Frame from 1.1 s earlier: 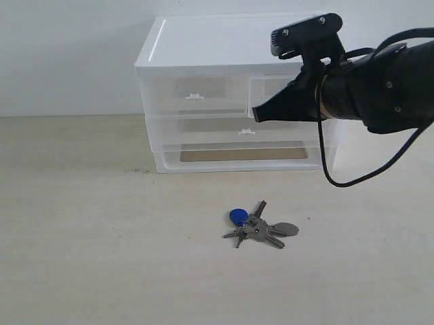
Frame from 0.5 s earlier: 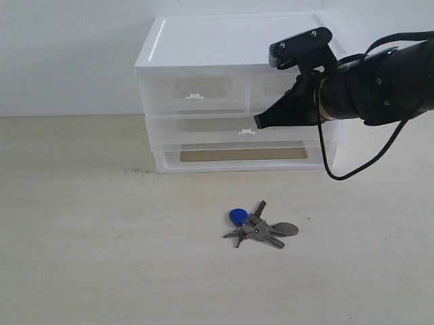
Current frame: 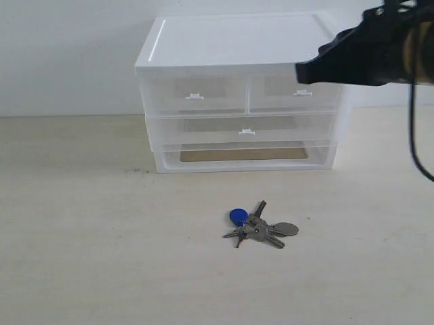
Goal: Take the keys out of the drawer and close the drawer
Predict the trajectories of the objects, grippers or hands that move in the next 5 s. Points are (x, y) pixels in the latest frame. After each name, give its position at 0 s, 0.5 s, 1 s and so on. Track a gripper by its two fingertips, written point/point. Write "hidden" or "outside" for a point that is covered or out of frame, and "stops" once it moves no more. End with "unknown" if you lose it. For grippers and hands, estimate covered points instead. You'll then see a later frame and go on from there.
robot's right gripper: (325, 50)/(325, 50) outside stops

